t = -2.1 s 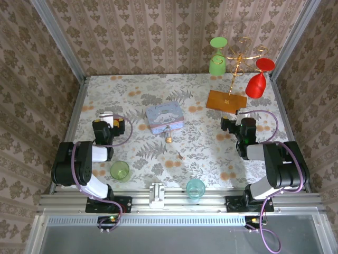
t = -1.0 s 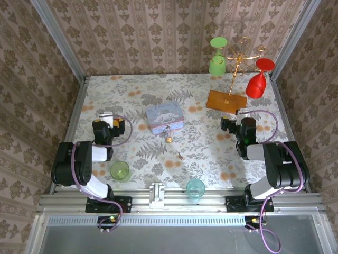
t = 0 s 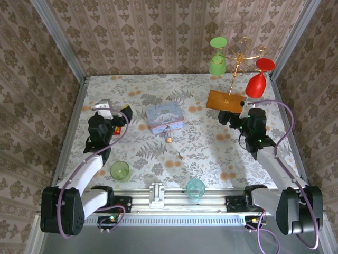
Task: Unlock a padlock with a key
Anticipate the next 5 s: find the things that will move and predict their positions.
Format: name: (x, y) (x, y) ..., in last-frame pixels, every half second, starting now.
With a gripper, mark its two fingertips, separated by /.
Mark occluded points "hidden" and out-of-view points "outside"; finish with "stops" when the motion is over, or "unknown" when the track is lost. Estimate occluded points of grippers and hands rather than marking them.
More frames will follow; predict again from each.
small metal key: (180, 156) (180, 156) hidden hidden hidden hidden (181, 148) (181, 146) (181, 146) (179, 145) (176, 141)
robot's left gripper: (109, 106)/(127, 103) (151, 123)/(164, 127) (157, 136)/(170, 136) (154, 135)/(167, 134) (153, 137)/(166, 135) (152, 138)/(165, 136) (158, 137)/(169, 135) (169, 138)/(177, 138) (179, 139)/(182, 140) (181, 141)/(181, 141) (177, 137)/(177, 137)
robot's right gripper: (223, 110)/(241, 112) (187, 140)/(201, 137) (176, 156)/(184, 153) (179, 156)/(185, 154) (180, 156)/(184, 155) (181, 155)/(181, 155) (185, 148)/(185, 148) (182, 148)/(183, 148) (182, 148)/(182, 148) (182, 148)/(182, 148) (179, 141)/(190, 135)

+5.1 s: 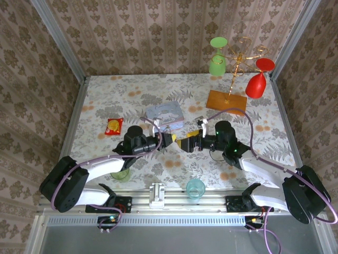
small metal key: (176, 140) (175, 135) stops
robot's left gripper: (176, 135)/(176, 135) (175, 128)/(175, 128) stops
robot's right gripper: (178, 140)/(187, 134) (174, 133)/(177, 131) (175, 133)/(176, 131) (175, 133)/(176, 131) (176, 135)/(177, 132) (173, 134)/(174, 132) (174, 134)/(175, 133) (175, 133)/(175, 132) stops

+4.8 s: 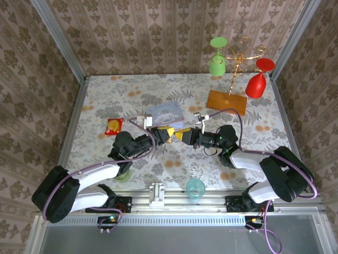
small metal key: (174, 133) (175, 133) (176, 135) (176, 136) (175, 136) (173, 134) (173, 133) (172, 132) (174, 133) (180, 136) (186, 138)
translucent teal cup: (195, 189) (195, 189) (195, 189) (195, 189) (195, 189) (195, 189) (195, 189) (195, 189) (195, 188) (195, 180) (195, 173)
robot's left gripper: (173, 128)/(173, 128) (173, 127)/(174, 128) (171, 126)/(173, 129) (173, 129)/(174, 130) (174, 130)/(174, 130) (171, 126)/(171, 126) (172, 126)/(172, 126) (172, 126)/(172, 126) (162, 127)/(170, 127) (161, 137)/(173, 135) (164, 136)/(175, 134)
robot's right gripper: (176, 132)/(176, 131) (177, 131)/(177, 131) (177, 133)/(177, 133) (177, 134)/(177, 134) (176, 135)/(178, 134) (174, 133)/(175, 132) (174, 131)/(174, 130) (174, 130)/(174, 130) (177, 133)/(177, 132) (187, 138)/(187, 138) (190, 138)/(190, 138)

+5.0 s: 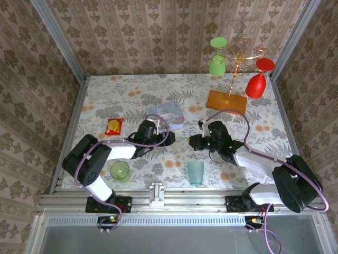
robot's left gripper: (164, 136)/(175, 134) (168, 134)/(175, 133) (170, 134)/(173, 134) (171, 134)/(173, 133) (171, 133)/(172, 133) (170, 133)/(173, 132) (172, 132)/(172, 132) (172, 130)/(172, 130) (172, 127)/(172, 127) (171, 128)/(171, 128) (171, 126)/(171, 126)
robot's right gripper: (190, 138)/(190, 138) (190, 138)/(190, 138) (191, 139)/(191, 139) (191, 139)/(191, 139) (191, 139)/(191, 139) (191, 140)/(191, 140) (191, 140)/(191, 140) (188, 138)/(188, 138) (186, 137)/(186, 137) (184, 136)/(184, 136) (182, 140)/(182, 140)

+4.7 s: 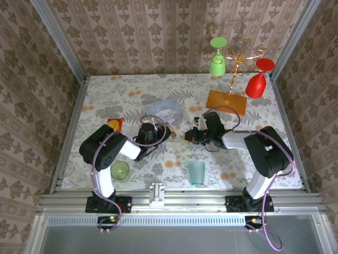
brass padlock: (172, 132) (172, 130) (172, 128) (172, 127) stops
small metal key: (182, 136) (181, 134) (179, 133) (178, 132) (177, 131) (177, 132) (177, 133) (177, 133) (177, 132) stops
robot's right gripper: (184, 137)/(184, 137) (181, 139)/(181, 139) (180, 133)/(180, 133) (180, 132)/(180, 132) (179, 130)/(179, 131) (179, 132)/(179, 132) (178, 133)/(178, 133) (178, 133)/(178, 133) (179, 132)/(179, 133) stops

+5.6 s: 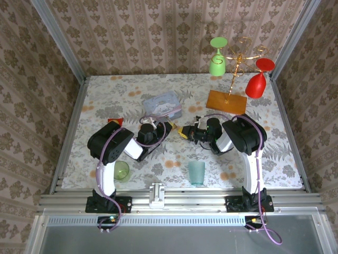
light blue tin box: (162, 107) (162, 107) (162, 107) (162, 107) (165, 107) (166, 109) (167, 111) (167, 111) (169, 111) stops
robot's right gripper: (179, 130)/(179, 130) (178, 128)/(178, 128) (177, 126)/(177, 126) (176, 125)/(177, 126) (179, 125)/(181, 129) (182, 131)/(183, 132) (178, 133)/(179, 133) (182, 134)/(184, 136) (181, 133)/(185, 133) (177, 134)/(180, 134) (177, 135)/(179, 135)

